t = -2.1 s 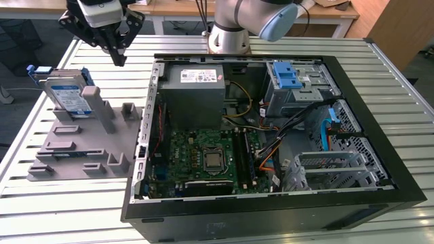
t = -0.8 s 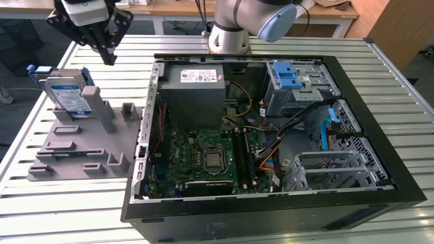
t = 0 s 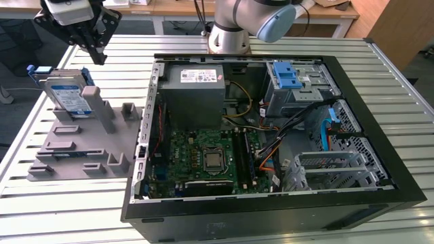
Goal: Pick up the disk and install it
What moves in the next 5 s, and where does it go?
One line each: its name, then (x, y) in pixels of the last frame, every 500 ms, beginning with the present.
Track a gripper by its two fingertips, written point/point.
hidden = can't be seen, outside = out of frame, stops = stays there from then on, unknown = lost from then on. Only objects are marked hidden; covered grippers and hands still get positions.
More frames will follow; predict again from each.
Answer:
gripper: (101, 61)/(101, 61) (101, 61)/(101, 61) (100, 61)/(100, 61) (99, 61)/(98, 61) (97, 61)/(97, 61) (96, 61)/(96, 61) (95, 61)/(95, 61) (94, 61)/(94, 61) (93, 61)/(93, 61) stops

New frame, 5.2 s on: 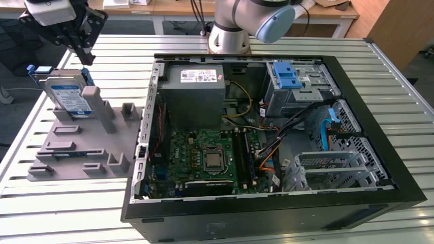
gripper: (90, 61)/(89, 61) (87, 61)/(87, 61) (84, 60)/(84, 60) (82, 60)/(81, 60) (82, 60)/(81, 60) (80, 60)/(80, 60) (78, 60)/(78, 60) (76, 60)/(76, 60) (75, 60)/(74, 60) (70, 60)/(70, 60) (68, 60)/(67, 60)

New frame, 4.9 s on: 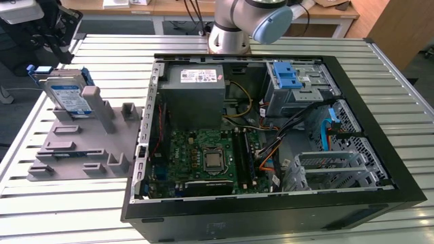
gripper: (68, 60)/(67, 60) (65, 60)/(64, 60) (55, 58)/(54, 58) (46, 57)/(45, 57) (44, 57)/(44, 57) (44, 58)/(44, 58) (44, 58)/(44, 58) (41, 57)/(41, 57) (36, 55)/(35, 55) stops

